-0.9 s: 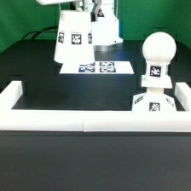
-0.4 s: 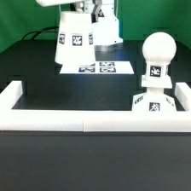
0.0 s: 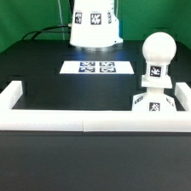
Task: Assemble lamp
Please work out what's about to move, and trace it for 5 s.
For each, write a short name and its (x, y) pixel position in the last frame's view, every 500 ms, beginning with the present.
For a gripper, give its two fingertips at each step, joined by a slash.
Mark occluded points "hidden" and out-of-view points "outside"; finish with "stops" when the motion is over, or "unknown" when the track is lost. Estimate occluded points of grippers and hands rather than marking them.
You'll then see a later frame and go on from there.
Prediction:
white lamp shade: (94, 19) (113, 0) (122, 1) (151, 4) (162, 13) (163, 25) (158, 41) (157, 55) (158, 62) stops
gripper: (105, 2)/(107, 2) outside outside outside outside (184, 6)/(186, 5) (176, 22)/(179, 22) (175, 33)/(177, 33) (168, 29)/(189, 27) (157, 12)/outside (157, 13)/outside

